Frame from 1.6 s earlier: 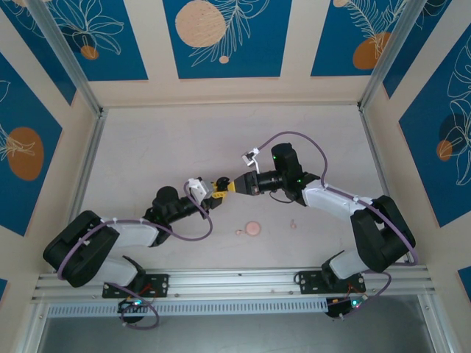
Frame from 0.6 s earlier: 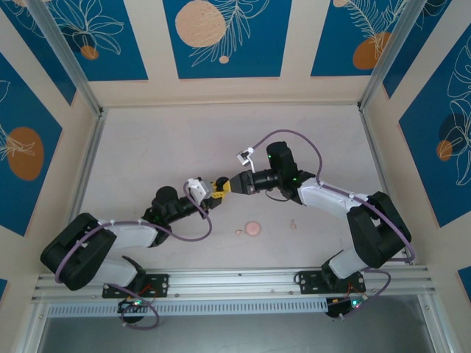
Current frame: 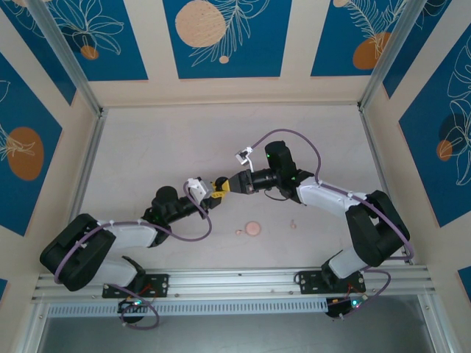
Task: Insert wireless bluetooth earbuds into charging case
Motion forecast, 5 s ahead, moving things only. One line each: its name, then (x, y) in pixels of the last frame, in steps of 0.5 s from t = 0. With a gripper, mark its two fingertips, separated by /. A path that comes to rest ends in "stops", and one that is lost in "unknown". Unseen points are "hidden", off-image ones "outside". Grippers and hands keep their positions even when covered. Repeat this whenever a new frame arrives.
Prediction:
robot's right gripper: (223, 183)/(225, 183) (221, 181)/(222, 182) (223, 180)/(226, 179) (238, 177)/(243, 177) (295, 189)/(304, 191) (307, 199)/(319, 201) (301, 201)/(311, 203) (306, 196)/(316, 198) (305, 198)/(314, 199) stops

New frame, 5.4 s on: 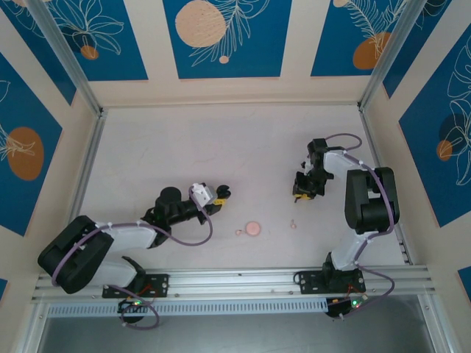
black earbud: (297, 199) (284, 196) (271, 192) (253, 190) (238, 189) (236, 190) (235, 190) (233, 191) (231, 193) (230, 193) hidden
robot's right gripper: (303, 196)/(307, 197) (291, 194)/(295, 195) (276, 188)/(280, 188) (257, 181)/(260, 182) (243, 181)/(246, 180) (240, 180)/(243, 179) stops

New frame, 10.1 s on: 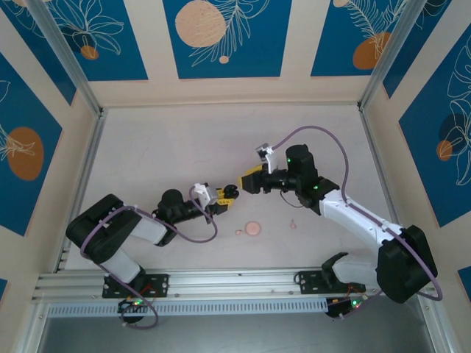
black charging case: (231, 192) (234, 196) (233, 195) (233, 194) (231, 192) (214, 175) (195, 173) (194, 176) (191, 176) stops
robot's left gripper: (232, 195)/(233, 199) (235, 200)/(236, 204) (235, 199)/(236, 202) (234, 195)/(235, 199) (232, 194)/(234, 197) (216, 174)/(218, 176) (194, 177)/(197, 177) (196, 178)/(199, 177) (193, 178)/(195, 177) (191, 179)/(194, 178) (184, 177)/(191, 175)
robot's right gripper: (241, 174)/(251, 169) (236, 183)/(242, 179) (233, 189)/(238, 185) (242, 183)/(246, 179) (246, 181)/(252, 177) (246, 178)/(253, 174) (242, 180)/(248, 177) (235, 187)/(241, 184) stops

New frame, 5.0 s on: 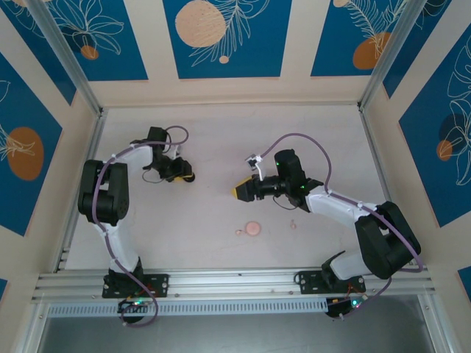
pink charging case: (252, 229) (252, 229) (252, 229) (252, 229) (252, 229) (252, 229) (252, 229) (252, 229) (253, 229) (254, 229) (255, 216)
robot's left gripper: (184, 177)/(191, 175) (178, 176)/(187, 174) (178, 176)/(187, 174) (182, 176)/(189, 174) (180, 177)/(187, 175) (174, 178)/(183, 177) (178, 196)/(187, 195) (181, 196)/(190, 196) (182, 197)/(191, 197) (182, 197)/(191, 197) (190, 191)/(197, 193)
robot's right gripper: (233, 187)/(240, 183) (235, 186)/(242, 181) (232, 183)/(239, 179) (231, 185)/(239, 181) (232, 184)/(241, 180) (248, 197)/(262, 193) (254, 221)/(271, 218) (250, 225)/(266, 223) (250, 227)/(265, 225) (252, 229)/(267, 227) (252, 214)/(264, 214)

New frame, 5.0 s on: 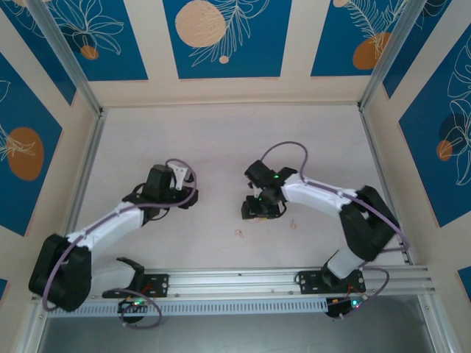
pink charging case: (255, 216) (231, 196) (226, 189) (224, 190) (223, 190) (225, 190) (229, 195) (235, 206) (236, 208) stops
robot's left gripper: (190, 191)/(197, 193) (209, 196)/(213, 203) (217, 196)/(221, 204) (220, 192)/(224, 200) (221, 189)/(226, 198) (223, 192)/(226, 196) (228, 198)/(230, 202) (234, 208)/(235, 212) (236, 210)/(236, 214) (236, 211)/(236, 215) (234, 205)/(235, 218)
robot's right gripper: (252, 214)/(264, 213) (231, 193)/(239, 193) (225, 185)/(232, 185) (223, 186)/(229, 186) (221, 187)/(227, 187) (220, 187)/(228, 187) (236, 187)/(246, 178) (249, 209)/(255, 189) (244, 212)/(245, 195) (240, 206)/(240, 201) (246, 205)/(245, 202)

